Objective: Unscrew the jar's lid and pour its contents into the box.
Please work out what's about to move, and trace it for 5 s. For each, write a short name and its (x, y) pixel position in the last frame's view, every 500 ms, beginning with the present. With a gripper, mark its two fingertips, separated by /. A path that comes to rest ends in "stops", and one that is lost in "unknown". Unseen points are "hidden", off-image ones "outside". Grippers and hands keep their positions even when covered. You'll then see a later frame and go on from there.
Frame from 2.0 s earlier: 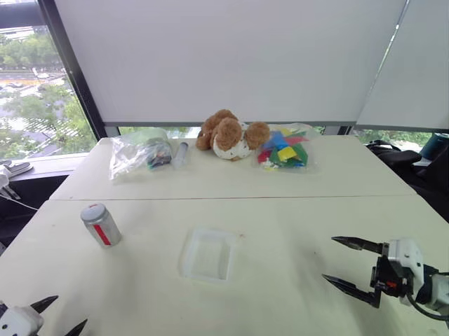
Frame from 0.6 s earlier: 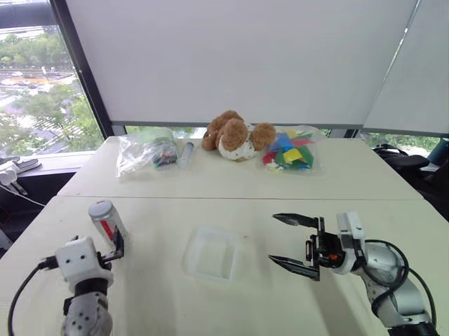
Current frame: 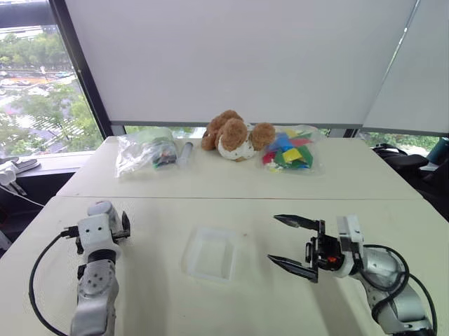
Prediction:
silver jar with red label: (108, 223) (149, 223) (192, 220) (210, 230) (209, 234) (223, 251) (210, 239) (211, 230) (214, 230) stops
gray screw lid with red mark: (100, 210) (144, 206) (189, 201) (208, 211) (208, 214) (223, 231) (208, 220) (210, 211) (213, 212) stops
left gripper: (88, 218)/(123, 211) (138, 213)/(164, 220) (188, 207)/(206, 226) (206, 216)/(223, 237) (205, 220)/(222, 241) (223, 233)/(236, 264) (208, 224)/(223, 250) (208, 216)/(225, 237) (211, 216)/(227, 238) stops
right gripper: (274, 216)/(267, 255) (253, 199)/(247, 236) (226, 190)/(220, 224) (206, 190)/(197, 225) (200, 197)/(195, 224) (206, 218)/(220, 250) (215, 180)/(227, 222) (196, 189)/(196, 225) (195, 189)/(192, 223) (210, 189)/(211, 221) (215, 192)/(220, 226)

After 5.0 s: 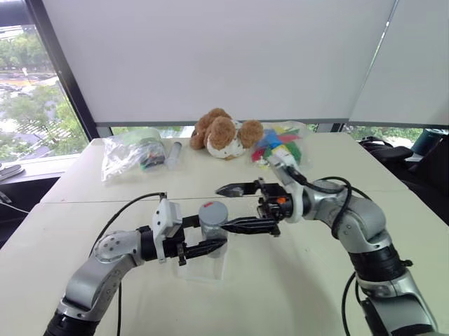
silver jar with red label: (215, 232) (215, 232) (215, 230) (215, 233) (215, 234) (215, 234) (211, 232) (195, 221) (184, 215) (173, 209) (199, 207)
gray screw lid with red mark: (213, 214) (214, 213) (213, 212) (213, 214) (214, 215) (219, 207) (254, 185) (319, 218) (326, 234) (329, 237) (329, 237)
left gripper: (212, 218)/(227, 240) (213, 218)/(229, 239) (212, 217)/(228, 238) (212, 219)/(227, 241) (212, 220)/(228, 242) (212, 220)/(228, 243) (208, 220)/(224, 241) (192, 210)/(209, 228) (180, 204)/(196, 222) (177, 195)/(179, 216) (202, 204)/(210, 201)
right gripper: (215, 192)/(220, 226) (194, 194)/(192, 227) (203, 195)/(205, 227) (215, 199)/(222, 231) (203, 200)/(209, 234) (201, 194)/(207, 221) (239, 175)/(245, 189) (314, 204)/(303, 218) (326, 213)/(311, 230) (293, 229)/(290, 265) (288, 228)/(283, 262)

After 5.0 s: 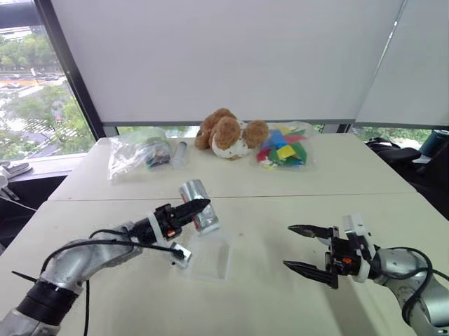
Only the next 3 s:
silver jar with red label: (199, 207) (201, 211) (187, 210) (127, 212) (89, 232) (92, 233) (94, 233)
left gripper: (202, 204)/(210, 201) (205, 207)/(213, 211) (186, 207)/(198, 205) (115, 206)/(142, 209) (73, 230)/(101, 227) (76, 245)/(107, 247) (81, 262)/(111, 275)
right gripper: (288, 228)/(283, 262) (284, 223)/(277, 256) (279, 222)/(273, 257) (266, 216)/(264, 254) (260, 214)/(257, 252) (274, 221)/(271, 258) (294, 228)/(290, 265)

